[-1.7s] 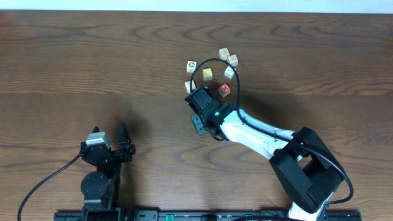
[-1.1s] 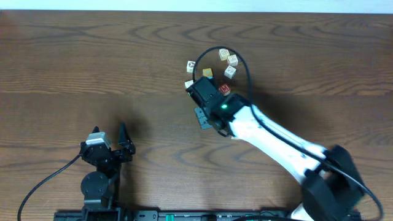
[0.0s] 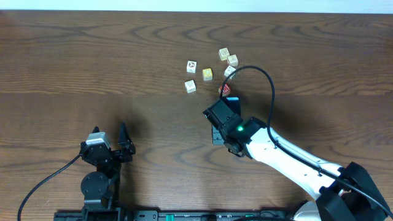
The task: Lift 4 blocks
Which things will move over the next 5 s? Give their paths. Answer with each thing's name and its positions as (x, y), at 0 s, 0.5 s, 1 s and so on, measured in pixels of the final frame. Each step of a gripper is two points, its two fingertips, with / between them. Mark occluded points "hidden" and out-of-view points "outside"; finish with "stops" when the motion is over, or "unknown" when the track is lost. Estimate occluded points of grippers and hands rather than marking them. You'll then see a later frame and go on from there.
robot's right gripper: (223, 130)/(230, 130) (221, 133)/(228, 132) (220, 131)/(227, 131) (222, 130)/(229, 130) (224, 130)/(231, 130) (227, 130)/(234, 130) (219, 132)/(227, 132) (217, 131)/(223, 131) (214, 131)/(227, 131) (216, 130)/(226, 130) (219, 132)/(226, 132)

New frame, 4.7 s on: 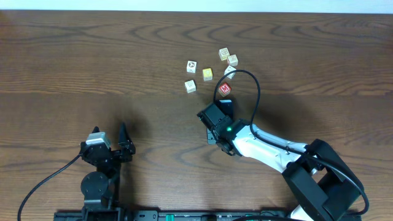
robot's right gripper: (217, 130)/(225, 130) (220, 133)/(227, 133) (220, 136)/(228, 136) (218, 135)/(230, 135) (216, 134)/(230, 134) (216, 132)/(230, 131) (196, 103)/(220, 98) (218, 84)/(243, 78) (210, 92)/(232, 81) (213, 91)/(231, 82) (216, 89)/(231, 82)

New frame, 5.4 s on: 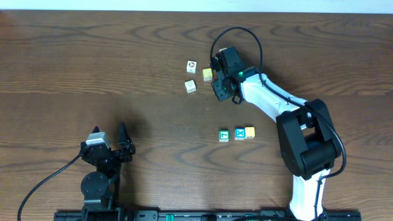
robot's right gripper: (219, 90)/(229, 85) (220, 91)/(231, 87) (224, 90)/(230, 87) (227, 92)/(233, 90) (255, 82)/(264, 80) (260, 115)/(268, 114) (257, 134)/(264, 135) (259, 131)/(266, 132) (258, 125)/(265, 124) (253, 123)/(260, 123) (251, 126)/(258, 125)

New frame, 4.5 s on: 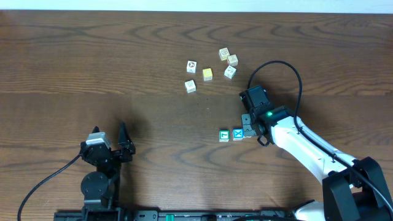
robot's right gripper: (253, 123)/(260, 123) (251, 126)/(258, 125) (250, 129)/(257, 128) (253, 128)/(260, 128) (254, 128)/(261, 128) (254, 131)/(261, 131) (251, 130)/(263, 130) (256, 127)/(269, 128) (250, 116)/(262, 115) (250, 116)/(252, 116) (240, 120)/(240, 120)

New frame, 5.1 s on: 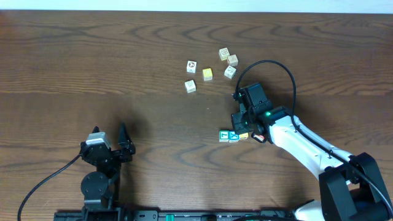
robot's right gripper: (241, 120)/(241, 120) (244, 123)/(244, 123) (245, 125)/(245, 125) (246, 126)/(246, 126) (244, 123)/(244, 123) (243, 125)/(243, 125) (243, 126)/(243, 126) (241, 127)/(241, 127) (251, 125)/(251, 125) (252, 130)/(252, 130) (249, 134)/(249, 134)

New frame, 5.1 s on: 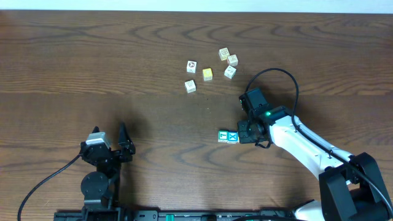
robot's right gripper: (249, 134)/(249, 134) (248, 138)/(248, 138) (250, 143)/(250, 143) (264, 150)/(264, 150) (274, 141)/(274, 141) (272, 132)/(272, 132) (268, 128)/(268, 128) (264, 127)/(264, 127) (262, 130)/(262, 130) (261, 131)/(261, 131) (260, 124)/(260, 124)

